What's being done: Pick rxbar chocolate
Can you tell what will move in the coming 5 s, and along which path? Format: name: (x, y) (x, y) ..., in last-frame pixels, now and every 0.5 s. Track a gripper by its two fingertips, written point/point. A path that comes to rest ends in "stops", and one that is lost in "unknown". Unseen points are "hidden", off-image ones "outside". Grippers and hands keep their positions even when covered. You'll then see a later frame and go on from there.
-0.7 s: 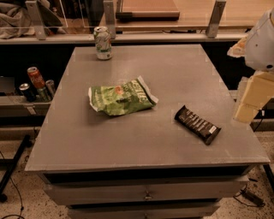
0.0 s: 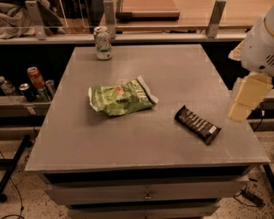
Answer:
black chocolate RXBAR: (198, 125) (198, 125) (198, 125) (198, 125) (198, 125) (198, 125) (199, 123) (201, 121) (203, 114) (205, 104) (206, 96)
robot gripper: (232, 119)/(230, 56) (215, 126)/(224, 70) (199, 132)/(218, 83) (192, 138)/(212, 97) (188, 141)/(208, 104) (188, 139)/(207, 106) (192, 133)/(205, 112) (196, 129)/(203, 117) (199, 121)/(206, 109) (202, 110)/(208, 99) (203, 102)/(209, 91)

